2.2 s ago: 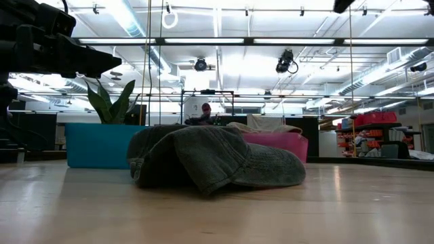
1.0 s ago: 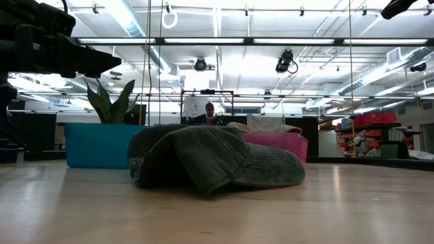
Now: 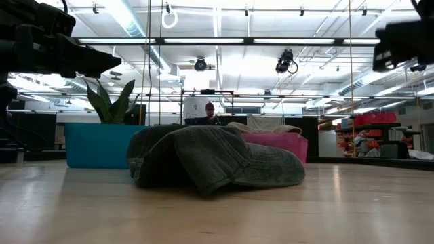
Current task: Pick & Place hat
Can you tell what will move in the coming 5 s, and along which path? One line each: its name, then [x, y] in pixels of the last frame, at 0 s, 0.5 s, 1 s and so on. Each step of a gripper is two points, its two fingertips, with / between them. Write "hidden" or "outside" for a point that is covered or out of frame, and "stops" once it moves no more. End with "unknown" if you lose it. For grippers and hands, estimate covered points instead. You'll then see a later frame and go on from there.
robot's left gripper: [120, 61]/[111, 58] [120, 61]/[111, 58] [120, 61]/[111, 58] [120, 61]/[111, 58] [120, 64]/[112, 56] [124, 66]/[122, 57] [124, 50]/[121, 37] [113, 16]/outside outside outside outside
robot's right gripper: [385, 32]/[377, 36] [384, 41]/[376, 44] [384, 23]/[376, 30] [384, 31]/[376, 37] [384, 41]/[376, 45] stops

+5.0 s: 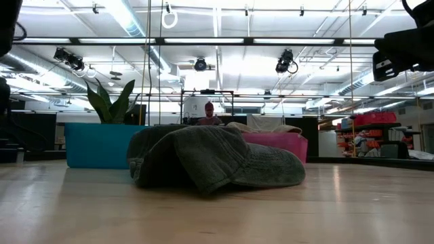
dark gray baseball cap: [216, 160] [216, 160] [216, 160] [216, 160] [216, 160] [215, 161] [236, 120] [231, 70] [187, 33] [149, 33] [128, 66]
robot's left gripper: outside outside outside [190, 42]/[175, 44] [202, 118]/[193, 127] [198, 140]/[193, 147] [223, 95]/[223, 95] [217, 41]/[217, 41] [174, 16]/[174, 16] [134, 15]/[135, 15] [127, 48]/[127, 49]

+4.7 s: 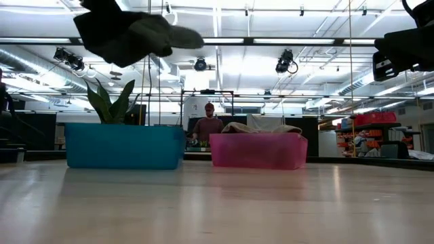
dark gray baseball cap: [134, 38] [123, 90] [128, 98] [133, 105] [131, 114] [128, 123] [126, 131] [126, 134] [125, 137] [125, 136] [126, 130]
robot's left gripper: [128, 26]/[129, 26] [117, 73]/[117, 74] [123, 87]/[124, 87] [128, 89]/[130, 90] [129, 90]/[134, 94] [138, 89]/[142, 94] [113, 96]/[102, 101] [128, 99]/[119, 104] [132, 121]/[126, 130] [133, 130]/[133, 131] [156, 111]/[156, 111]

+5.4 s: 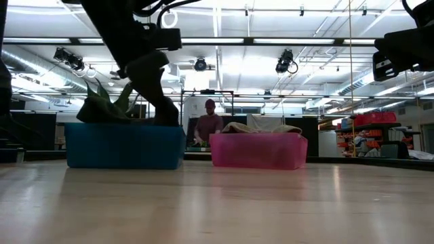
dark gray baseball cap: [127, 125] [127, 132] [125, 146] [125, 146] [125, 146] [125, 146] [125, 146] [125, 146] [125, 146] hidden hidden
dark green baseball cap: hidden hidden hidden hidden hidden hidden hidden hidden [4, 122] [66, 176] [82, 179]
dark gray baseball cap: hidden hidden hidden hidden hidden hidden hidden hidden hidden [7, 15] [83, 26]
robot's left gripper: [164, 109]/[165, 109] [163, 108]/[164, 110] [168, 86]/[167, 88] [138, 22]/[122, 12] outside outside [3, 70]/outside outside outside outside outside

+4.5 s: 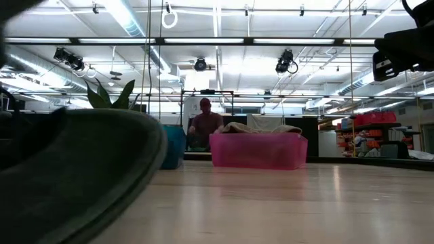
dark green baseball cap: [66, 176] [82, 179] stops
dark gray baseball cap: [7, 15] [83, 26] [127, 27] [138, 53] [128, 70] [133, 74] [140, 77] [140, 80] [136, 81] [125, 117] [121, 131]
robot's left gripper: outside outside outside [137, 1]/[138, 2] [131, 31]/[131, 32] [135, 37]/[136, 37] [140, 30]/[140, 31] [141, 49]/[141, 49] [141, 48]/[142, 47] [136, 59]/[142, 57] [105, 67]/[107, 65]

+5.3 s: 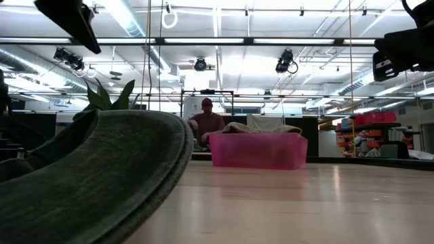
dark gray baseball cap: [121, 131] [121, 131] [121, 131] [121, 131] [121, 131] [123, 131] [127, 127] [142, 114] [143, 116] [142, 120] [141, 123]
robot's left gripper: [100, 52]/[95, 49] [100, 65]/[90, 72] [99, 86]/[89, 96] [103, 101]/[95, 113] [111, 109]/[104, 121] [111, 118]/[110, 121] [126, 108]/[126, 109] [148, 98]/[149, 98] [134, 110]/[135, 111] [129, 113]/[130, 117] [129, 82]/[127, 82]

